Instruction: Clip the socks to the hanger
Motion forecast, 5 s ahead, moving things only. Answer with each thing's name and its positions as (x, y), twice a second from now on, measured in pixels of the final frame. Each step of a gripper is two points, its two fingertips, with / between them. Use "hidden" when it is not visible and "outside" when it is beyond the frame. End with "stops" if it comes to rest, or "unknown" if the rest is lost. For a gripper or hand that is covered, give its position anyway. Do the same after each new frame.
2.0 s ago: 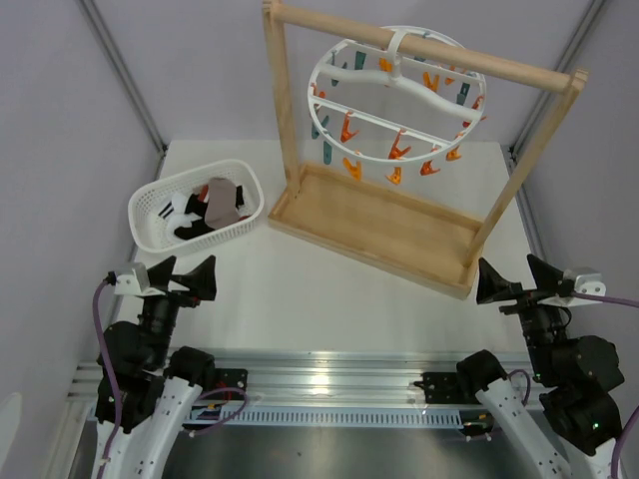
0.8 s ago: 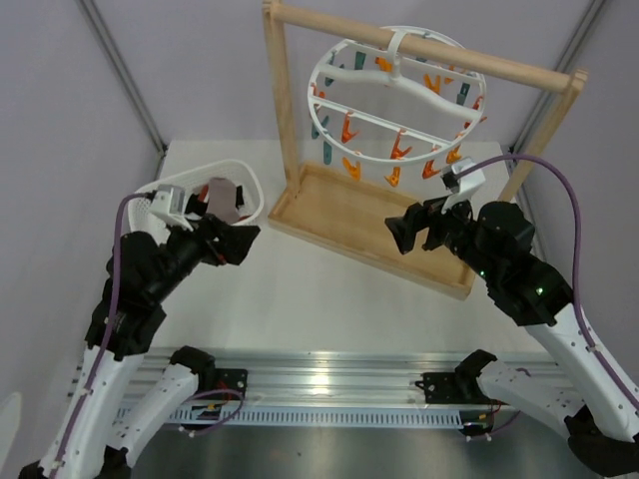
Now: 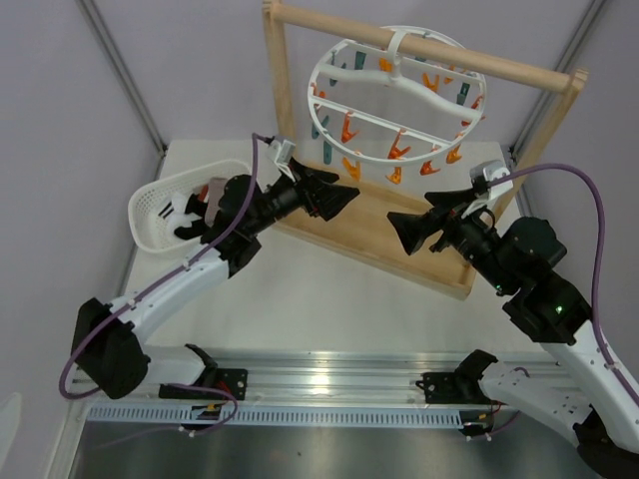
white round clip hanger: (396, 98) (396, 98) (396, 98) (396, 99) (394, 100) (395, 97) (391, 94) (389, 93) stops
robot's left gripper: (340, 177)/(358, 190) (354, 172)/(367, 184) (359, 173)/(364, 178) (353, 175)/(356, 178) (355, 175)/(359, 178) (353, 172)/(357, 174) (354, 177)/(358, 179) stops
robot's right gripper: (388, 212)/(424, 194) (383, 215)/(417, 195) (382, 216)/(415, 195) (373, 213)/(406, 195) (350, 186)/(385, 175) (338, 168)/(377, 164) (356, 168)/(388, 161) (351, 175)/(377, 168) (348, 172)/(372, 167) (341, 169)/(363, 164) (352, 165)/(359, 164)

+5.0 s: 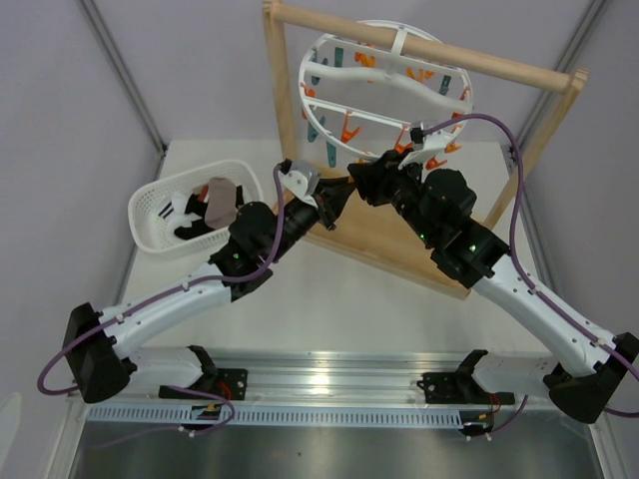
robot's left gripper: (353, 180)/(356, 182) (322, 175)/(354, 195) (241, 201)/(277, 197) (212, 201)/(243, 189) (203, 201)/(227, 190) (203, 204)/(223, 196) (207, 205)/(222, 199) (213, 202)/(214, 202) (198, 173)/(198, 173) (213, 208)/(224, 204) (210, 210)/(227, 202)

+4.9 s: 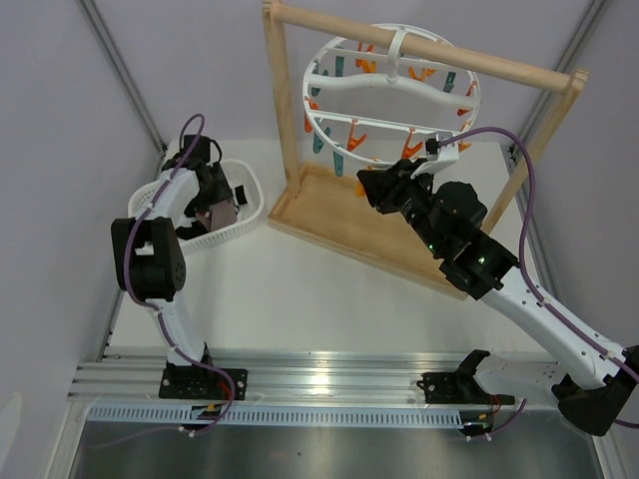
taupe sock with red-striped cuff: (219, 214) (219, 213) (219, 213) (217, 203) (222, 200) (234, 220) (246, 245) (269, 270) (292, 296) (297, 301) (297, 301)
robot's left gripper: (210, 210)/(228, 202) (213, 207)/(223, 203) (216, 210)/(224, 207) (224, 206)/(224, 206) (215, 170)/(215, 170) (222, 204)/(222, 204) (248, 222)/(248, 222) (304, 302)/(327, 311) (268, 312)/(295, 308) (265, 314)/(284, 307) (265, 307)/(283, 300)

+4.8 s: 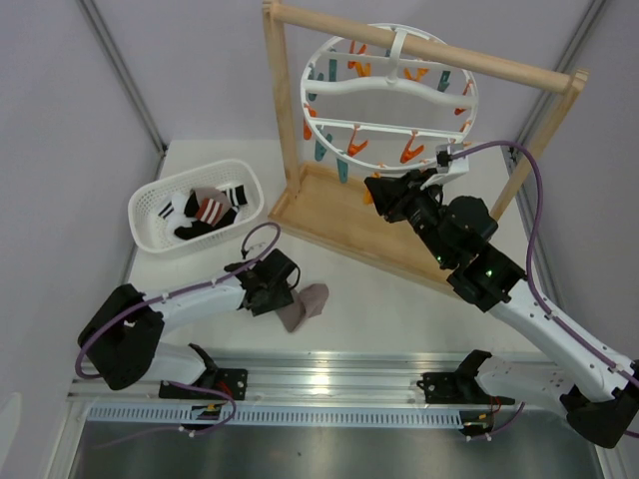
taupe sock with red-striped cuff: (297, 301) (297, 301) (299, 290) (302, 278) (315, 263) (332, 246) stops
white round clip hanger: (389, 101) (389, 101) (388, 100) (388, 100) (385, 100) (383, 100) (379, 99) (374, 98) stops
orange clothespin: (370, 191) (370, 191) (362, 189) (354, 188) (348, 187) (343, 186) stops
robot's left gripper: (267, 308)/(286, 301) (266, 301)/(281, 295) (275, 294)/(275, 294) (289, 256)/(289, 256) (311, 237)/(311, 237) (326, 224)/(326, 224) stops
robot's right gripper: (368, 179)/(374, 178) (367, 180)/(374, 179) (364, 179)/(371, 178) (351, 177)/(357, 176) (343, 176)/(349, 175) (338, 176)/(345, 175) stops

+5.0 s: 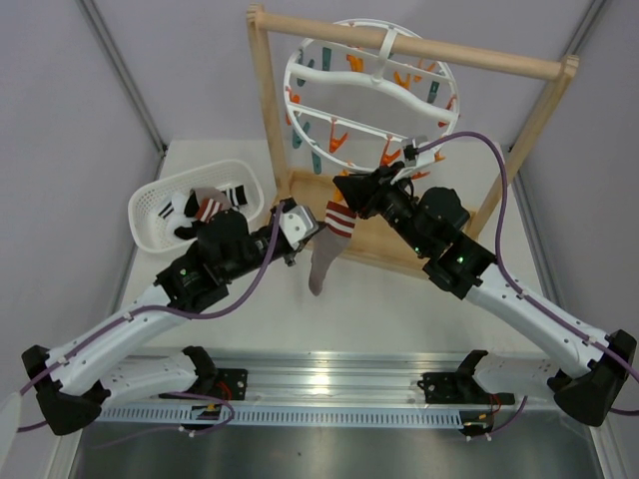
taupe sock with red-striped cuff: (332, 242) (334, 240) (335, 237) (335, 236) (335, 236) (337, 234) (323, 272) (311, 300) (311, 303) (313, 311) (315, 312)
robot's left gripper: (325, 223)/(325, 223) (325, 220)/(325, 220) (325, 221)/(325, 221) (325, 214)/(325, 214) (325, 213)/(325, 213) (326, 214)/(326, 214) (307, 269)/(307, 269) (305, 286)/(305, 286) (298, 287)/(298, 287) (271, 305)/(297, 296) (279, 291)/(298, 286)

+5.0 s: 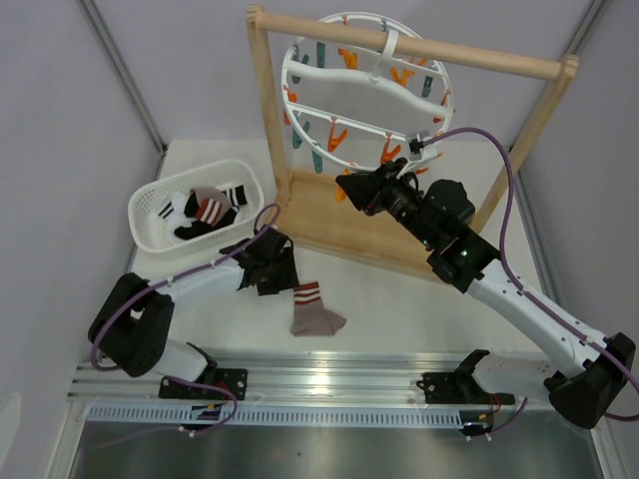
taupe sock with red-striped cuff: (315, 312) (315, 313) (315, 314) (314, 300) (314, 255) (321, 235) (327, 230) (325, 232) (320, 233) (335, 238) (361, 221)
white round clip hanger: (367, 96) (367, 96) (367, 96) (367, 96) (363, 94) (358, 92) (356, 91) (356, 91) (359, 93) (376, 98) (381, 99)
orange clothespin: (342, 187) (342, 187) (342, 187) (342, 187) (339, 186) (334, 183) (332, 183) (332, 183) (335, 177) (337, 179) (356, 179)
robot's left gripper: (279, 291)/(298, 286) (290, 288)/(305, 286) (303, 287)/(303, 287) (301, 263)/(301, 263) (304, 223)/(304, 223) (319, 190)/(319, 190) (324, 189)/(324, 189) (324, 189)/(324, 189) (321, 185)/(321, 185) (306, 172)/(326, 189) (265, 195)/(301, 203)
robot's right gripper: (338, 178)/(343, 177) (338, 178)/(343, 177) (338, 179)/(343, 177) (338, 179)/(343, 177) (334, 179)/(339, 177) (327, 179)/(332, 175) (327, 179)/(331, 175) (326, 179)/(331, 175) (326, 180)/(333, 175) (309, 215)/(332, 191) (348, 220)/(378, 202)

